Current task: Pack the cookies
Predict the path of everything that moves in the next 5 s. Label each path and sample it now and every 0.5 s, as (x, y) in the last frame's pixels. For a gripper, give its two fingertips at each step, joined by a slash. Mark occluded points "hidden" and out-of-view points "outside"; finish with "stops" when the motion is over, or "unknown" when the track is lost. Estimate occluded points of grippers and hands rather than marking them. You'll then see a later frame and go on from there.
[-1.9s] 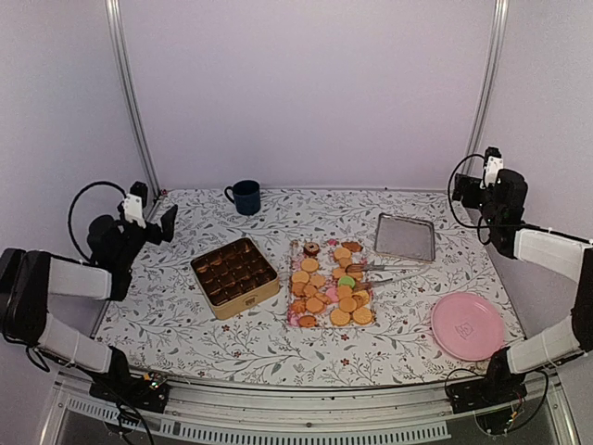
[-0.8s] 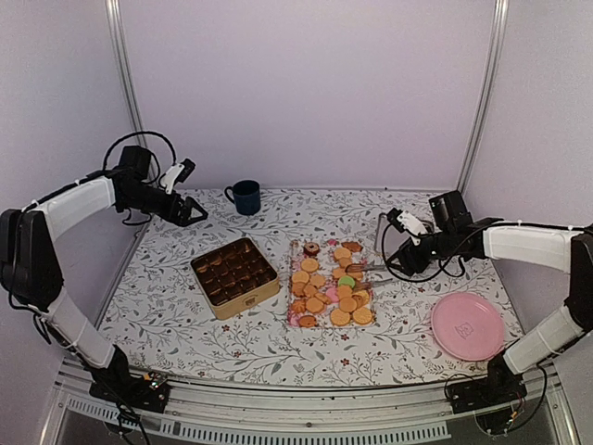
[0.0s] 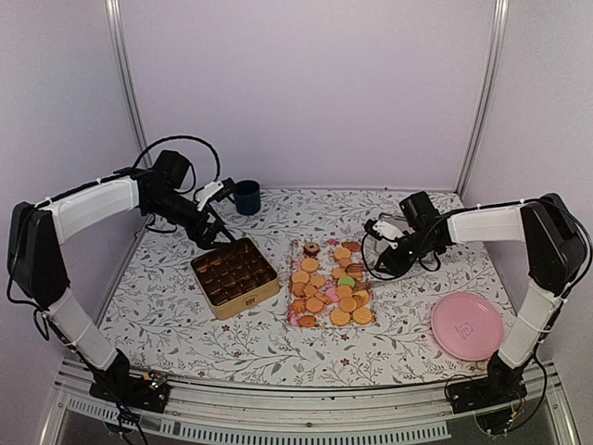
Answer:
metal tongs with white handles: (385, 275) (380, 272) (384, 278) (359, 271) (339, 266) (332, 269) (326, 279) (321, 219) (321, 197) stops
green round cookie: (347, 282) (336, 278) (334, 278) (334, 278) (334, 278) hidden hidden (334, 278) stops
robot's left gripper: (223, 226)/(235, 244) (228, 226)/(239, 245) (231, 228)/(242, 248) (280, 228)/(281, 253) (295, 253)/(290, 272) (292, 265)/(291, 268) (290, 270)/(290, 270) (282, 216)/(282, 216) (278, 199)/(278, 199) stops
robot's right gripper: (376, 269)/(384, 259) (376, 268)/(378, 265) (380, 266)/(380, 266) (360, 263)/(360, 263) (332, 256)/(332, 256) (320, 262)/(320, 262) (312, 271)/(325, 251) (366, 200)/(394, 187) (361, 222)/(372, 221) (346, 202)/(347, 205) (336, 198)/(334, 199)

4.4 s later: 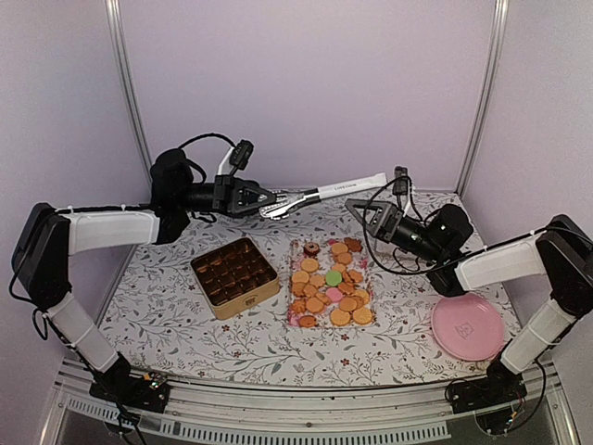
metal tongs with white handles: (322, 195) (320, 193) (318, 192) (317, 196) (316, 200) (315, 202) (316, 208) (328, 220) (344, 225) (354, 227) (361, 228)
robot's left gripper: (275, 197)/(275, 197) (274, 198)/(274, 198) (273, 198)/(273, 198) (272, 201)/(272, 201) (271, 205)/(271, 205) (269, 206)/(269, 206) (268, 210)/(268, 210) (213, 217)/(221, 221) (189, 254)/(201, 259) (198, 262)/(205, 266) (210, 260)/(211, 261)
robot's right gripper: (347, 203)/(349, 206) (337, 198)/(334, 198) (330, 184)/(330, 188) (336, 190)/(333, 194) (341, 194)/(337, 197) (331, 197)/(329, 198) (330, 200)/(330, 201) (342, 209)/(345, 208) (351, 219)/(358, 217) (359, 219)/(366, 216) (366, 220)/(374, 216)

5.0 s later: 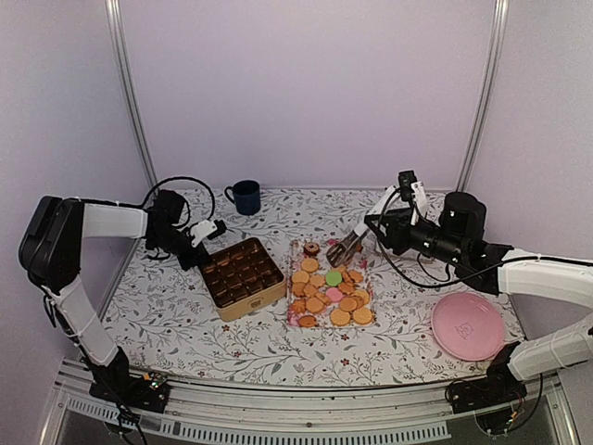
metal tongs with white handles: (361, 227) (363, 241) (364, 252) (365, 247) (358, 242) (351, 224) (318, 214) (271, 218) (247, 222) stops
gold compartment cookie tin: (242, 278) (244, 285) (246, 290) (246, 290) (246, 290) (249, 289) (257, 288) (262, 288) stops
floral tray of cookies: (330, 283) (331, 283) (333, 284) (333, 284) (333, 284) (333, 284) (338, 284) (344, 284) stops
green round cookie: (334, 278) (334, 278) (335, 278) (335, 278) (335, 278) (335, 277) (339, 276) (345, 276) stops
golden brown cookie: (355, 276) (355, 276) (355, 276) (354, 276) (349, 272) (341, 259) (307, 252) (263, 255) (241, 258) (239, 261) (241, 265)
golden brown cookie: (322, 298) (324, 298) (325, 298) (325, 298) (325, 298) (325, 298) (330, 298) (336, 298) stops
golden brown cookie: (314, 305) (316, 305) (317, 305) (317, 305) (317, 305) (317, 305) (322, 305) (329, 305) stops
golden brown cookie: (310, 290) (311, 291) (312, 291) (312, 291) (312, 291) (312, 291) (317, 291) (323, 291) stops
golden brown cookie: (346, 288) (347, 288) (347, 287) (347, 287) (347, 287) (347, 287) (353, 287) (359, 287) stops
robot's left gripper: (209, 260)/(210, 261) (220, 260)/(221, 262) (230, 231)/(231, 258) (200, 231)/(207, 257) (195, 264)/(204, 285) (202, 265)/(212, 282) (214, 262)/(223, 279) (209, 257)/(219, 275) (196, 262)/(207, 279) stops
robot's right gripper: (366, 219)/(374, 215) (374, 225)/(384, 221) (361, 242)/(372, 236) (357, 233)/(367, 228) (352, 234)/(358, 230) (347, 217)/(353, 214) (313, 206)/(320, 202) (252, 210)/(258, 206) (245, 220)/(250, 216) (242, 220)/(247, 216) (240, 222)/(249, 214)

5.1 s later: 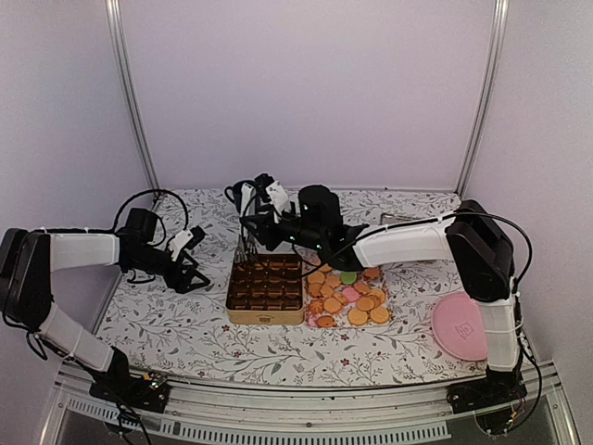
metal tongs with white handles: (246, 225) (287, 202) (325, 223) (340, 246) (347, 256) (347, 245) (311, 216) (268, 210) (256, 220) (256, 220) (287, 205)
golden brown cookie: (339, 298) (339, 298) (339, 298) (339, 298) (342, 296) (341, 282) (305, 256) (268, 253) (260, 264) stops
robot's right gripper: (240, 221)/(250, 213) (279, 193)/(290, 186) (324, 218)/(336, 212) (337, 240)/(349, 233) (342, 251)/(353, 245) (347, 247)/(354, 243) (318, 189)/(325, 185) (258, 210)/(264, 205) (251, 212)/(257, 207) (250, 215)/(258, 208) (275, 200)/(284, 193)

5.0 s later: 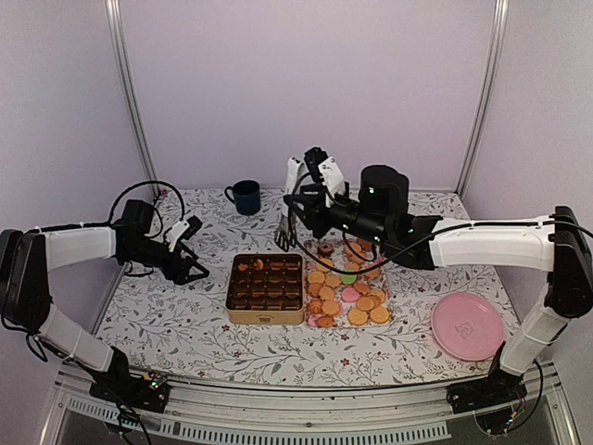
metal tongs with white handles: (290, 204) (330, 243) (333, 254) (335, 264) (339, 261) (308, 208) (279, 220) (272, 223) (289, 214) (315, 234) (333, 250)
golden brown cookie: (331, 308) (331, 308) (331, 308) (330, 307) (331, 299) (299, 245) (280, 254) (276, 262) stops
robot's right gripper: (284, 200)/(293, 193) (328, 239)/(339, 232) (331, 248)/(343, 240) (333, 261)/(344, 254) (337, 256)/(344, 252) (303, 199)/(310, 195) (269, 216)/(275, 211) (265, 218)/(275, 209) (286, 205)/(297, 196) (332, 239)/(343, 232) (329, 243)/(340, 235)

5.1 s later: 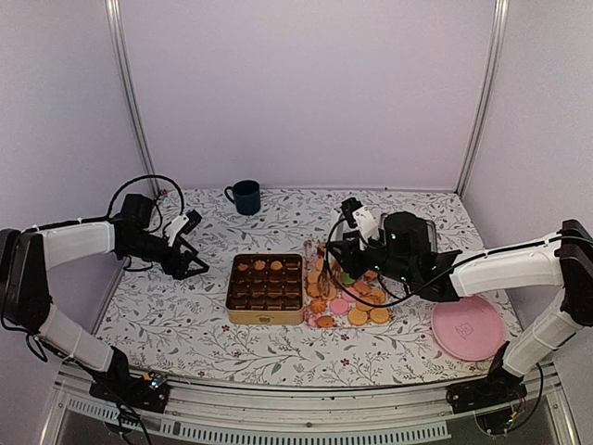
metal tongs with white handles: (334, 253) (334, 252) (332, 234) (297, 207) (292, 211) (295, 220) (325, 233) (356, 246) (359, 256) (364, 250) (363, 241)
golden brown cookie: (328, 292) (325, 295) (322, 281) (295, 250) (293, 257) (294, 266) stops
golden brown cookie: (362, 287) (362, 287) (362, 287) (362, 287) (362, 287) (362, 287) (362, 287) (362, 287) (362, 287) (364, 283) (362, 274)
robot's right gripper: (328, 245)/(339, 237) (330, 242)/(337, 237) (331, 226)/(338, 222) (295, 190)/(302, 185) (284, 207)/(290, 202) (285, 211)/(295, 203) (323, 215)/(334, 206) (355, 239)/(368, 231) (351, 249)/(363, 241) (355, 242)/(363, 237) (349, 223)/(356, 218)

